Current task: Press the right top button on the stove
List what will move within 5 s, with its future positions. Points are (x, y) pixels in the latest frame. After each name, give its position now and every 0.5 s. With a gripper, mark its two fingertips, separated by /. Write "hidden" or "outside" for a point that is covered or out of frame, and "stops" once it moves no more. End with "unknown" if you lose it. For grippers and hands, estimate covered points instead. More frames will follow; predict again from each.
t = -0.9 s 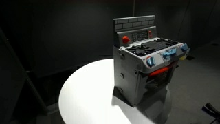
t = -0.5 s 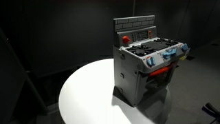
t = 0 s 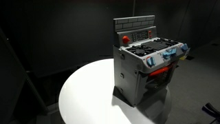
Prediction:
black robot gripper: outside outside outside (191, 35)/(203, 31) (172, 34)/(185, 29) (161, 33)/(174, 29) (155, 33)/(167, 29) (151, 32)/(162, 28) (151, 33)/(163, 28) (152, 33)/(164, 29) (156, 33)/(168, 29)

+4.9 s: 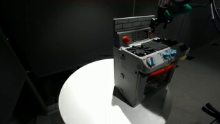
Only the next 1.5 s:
black robot gripper: (153, 33)/(164, 29) (164, 34)/(177, 30) (177, 36)/(189, 32) (189, 40)/(199, 36)

